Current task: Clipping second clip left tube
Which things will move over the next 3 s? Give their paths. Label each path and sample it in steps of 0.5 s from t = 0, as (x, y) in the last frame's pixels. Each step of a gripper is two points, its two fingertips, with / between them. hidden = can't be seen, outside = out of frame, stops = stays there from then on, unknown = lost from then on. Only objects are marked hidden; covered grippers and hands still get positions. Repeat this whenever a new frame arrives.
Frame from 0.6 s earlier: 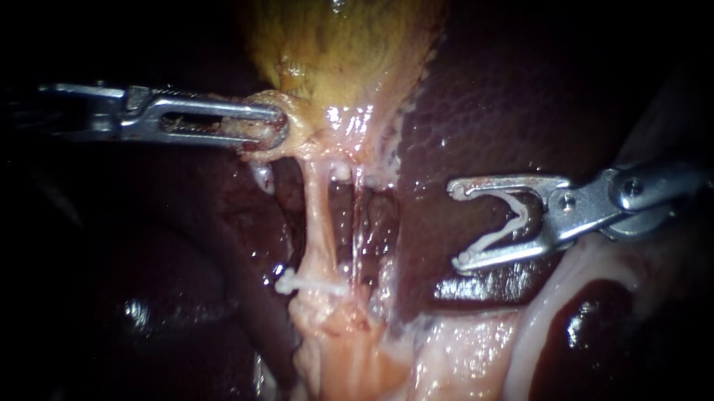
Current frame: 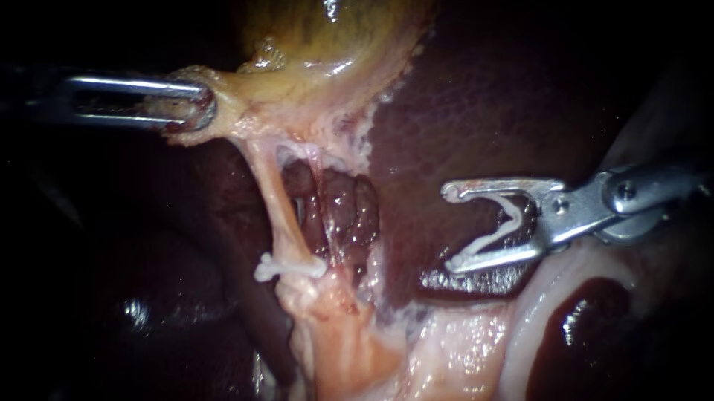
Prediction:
white plastic clip: (490, 227) (412, 245) (345, 255) (315, 248) (287, 288) stops
white plastic clip: (290, 267) (291, 268) (291, 269) (291, 272) (286, 285) (286, 293) (283, 301)
right gripper: (443, 190)/(447, 266) (370, 210)/(367, 284) (307, 222)/(296, 294) (275, 217)/(263, 287) (236, 259)/(235, 330) (238, 276)/(239, 324) (234, 286)/(235, 301)

